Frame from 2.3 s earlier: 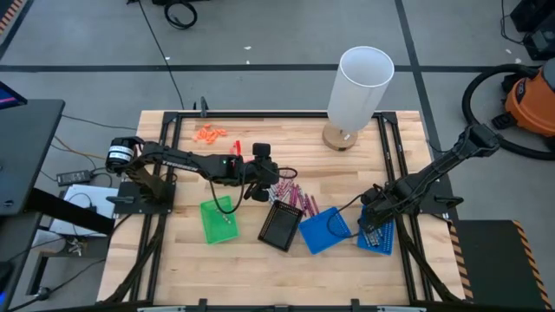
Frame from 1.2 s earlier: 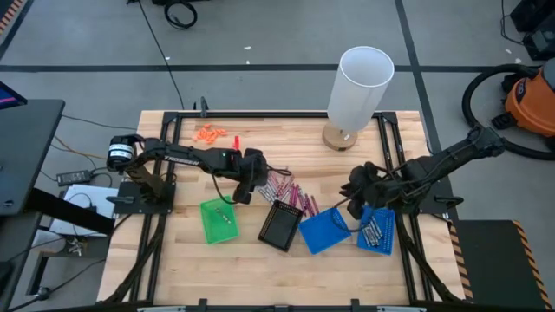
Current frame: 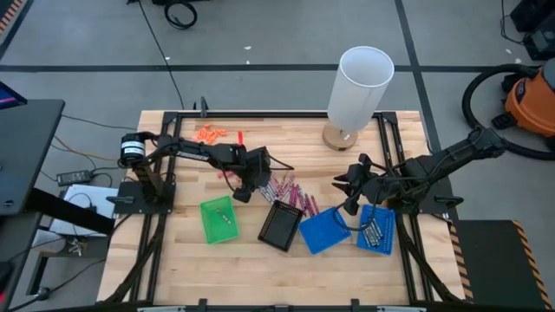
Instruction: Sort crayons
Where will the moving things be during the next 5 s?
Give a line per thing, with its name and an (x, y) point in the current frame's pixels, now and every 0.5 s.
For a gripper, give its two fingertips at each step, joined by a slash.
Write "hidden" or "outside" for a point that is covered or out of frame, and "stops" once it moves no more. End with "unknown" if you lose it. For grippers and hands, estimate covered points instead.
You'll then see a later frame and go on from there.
gray crayon: (270, 191) (270, 191) (270, 191) (269, 190) (266, 189) hidden hidden (241, 199) (229, 213) hidden hidden
robot's left gripper: (262, 181)/(259, 188) (261, 182)/(257, 189) (259, 182)/(256, 188) (258, 184)/(256, 189) (256, 187)/(256, 187) (257, 178)/(257, 179) (259, 172)/(259, 173) (229, 200)/(229, 200) (217, 212)/(217, 212) (219, 214)/(219, 214) (218, 217)/(218, 217)
robot's right gripper: (332, 184)/(334, 180) (332, 184)/(333, 180) (332, 184)/(333, 180) (331, 185)/(333, 181) (331, 186)/(332, 182) (331, 185)/(332, 181) (331, 183)/(332, 179) (332, 178)/(333, 174) (329, 173)/(331, 169) (329, 176)/(331, 172) (328, 177)/(330, 173)

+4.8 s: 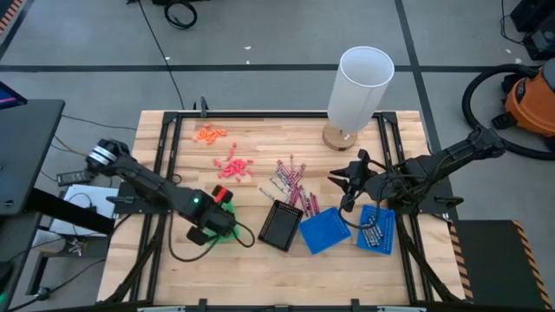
robot's left gripper: (218, 216)/(218, 217) (218, 216)/(217, 216) (216, 215)/(214, 218) (213, 206)/(209, 212) (227, 190)/(223, 195) (253, 185)/(249, 191) (264, 186)/(260, 192) (265, 190)/(263, 194) (261, 190)/(261, 190) (260, 172)/(260, 172) (246, 167)/(246, 168)

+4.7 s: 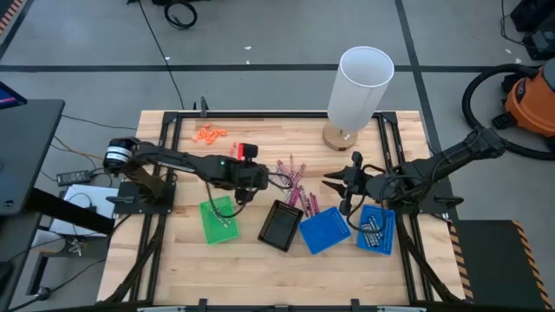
robot's left gripper: (256, 167)/(256, 167) (241, 169)/(241, 170) (218, 206)/(218, 206) (216, 215)/(216, 215) (220, 213)/(216, 218) (239, 193)/(235, 201) (255, 185)/(251, 194) (268, 178)/(263, 186) (277, 175)/(273, 182) (277, 179)/(274, 186) (272, 184)/(271, 185)

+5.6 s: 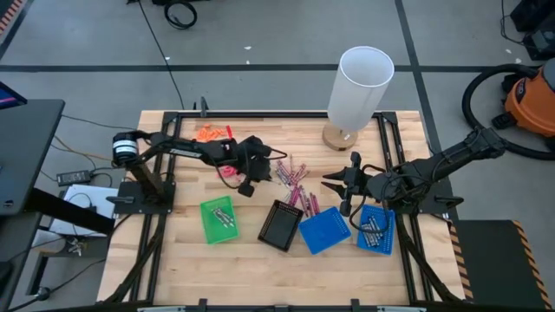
gray crayon: (272, 179) hidden hidden hidden hidden hidden hidden hidden hidden (218, 219) (218, 219)
robot's left gripper: (271, 179)/(271, 180) (266, 190)/(266, 190) (241, 208)/(241, 208) (216, 213)/(216, 214) (212, 216)/(212, 217) (215, 214)/(214, 215) (220, 209)/(216, 216) (236, 197)/(232, 204) (252, 182)/(249, 189) (268, 174)/(266, 181) (278, 169)/(275, 176)

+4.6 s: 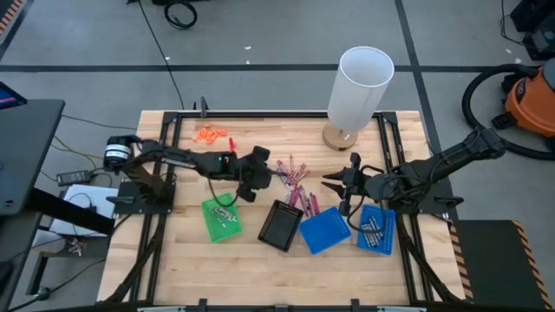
gray crayon: (282, 179) (282, 179) (282, 179) (281, 179) (281, 180) (278, 183) (271, 184) (263, 181) (253, 192) (239, 207) (232, 214)
robot's left gripper: (271, 172)/(269, 179) (278, 169)/(275, 176) (284, 174)/(281, 180) (280, 178)/(277, 184) (278, 181)/(275, 186) (272, 184)/(272, 184) (269, 181)/(269, 181) (261, 178)/(261, 178) (249, 190)/(249, 190) (233, 201)/(233, 201) (227, 206)/(227, 206)

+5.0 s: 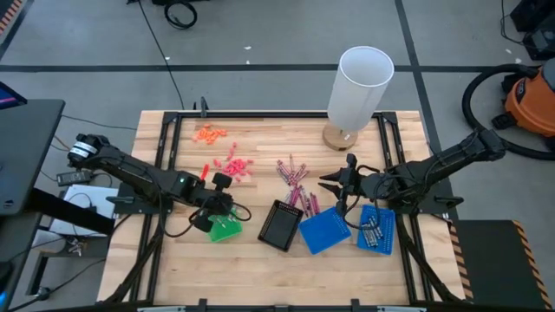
robot's left gripper: (227, 206)/(227, 206) (221, 215)/(221, 215) (225, 211)/(222, 216) (233, 204)/(230, 209) (244, 192)/(242, 198) (250, 184)/(249, 190) (260, 182)/(259, 188) (273, 177)/(271, 182) (280, 172)/(277, 177) (285, 167)/(282, 172) (282, 175)/(279, 180)
robot's right gripper: (319, 183)/(320, 179) (317, 181)/(319, 177) (317, 181)/(318, 177) (317, 181)/(318, 177) (309, 183)/(310, 179) stops

